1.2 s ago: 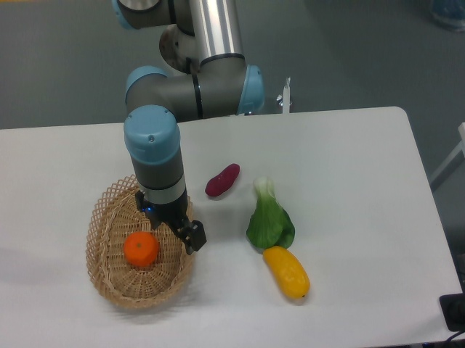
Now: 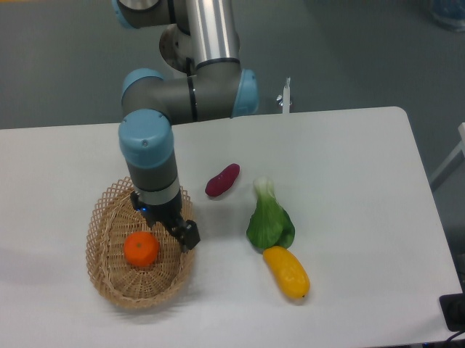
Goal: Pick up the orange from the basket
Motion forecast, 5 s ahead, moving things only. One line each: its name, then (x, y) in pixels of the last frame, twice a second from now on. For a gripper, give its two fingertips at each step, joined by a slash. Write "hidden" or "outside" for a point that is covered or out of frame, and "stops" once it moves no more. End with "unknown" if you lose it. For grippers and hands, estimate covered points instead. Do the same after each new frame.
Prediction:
orange: (141, 249) (141, 249) (141, 249) (141, 249) (140, 250) (139, 251) (137, 253) (146, 254) (174, 248) (214, 236) (230, 231)
gripper: (189, 248)/(157, 226) (164, 249)/(133, 226) (154, 249)/(119, 232) (153, 252)/(119, 236) (154, 255)/(120, 239) (152, 256)/(123, 242) (150, 256)/(125, 243) (150, 260)/(126, 246) (182, 254)/(157, 241) (232, 240)/(206, 224) (243, 236)/(217, 220)

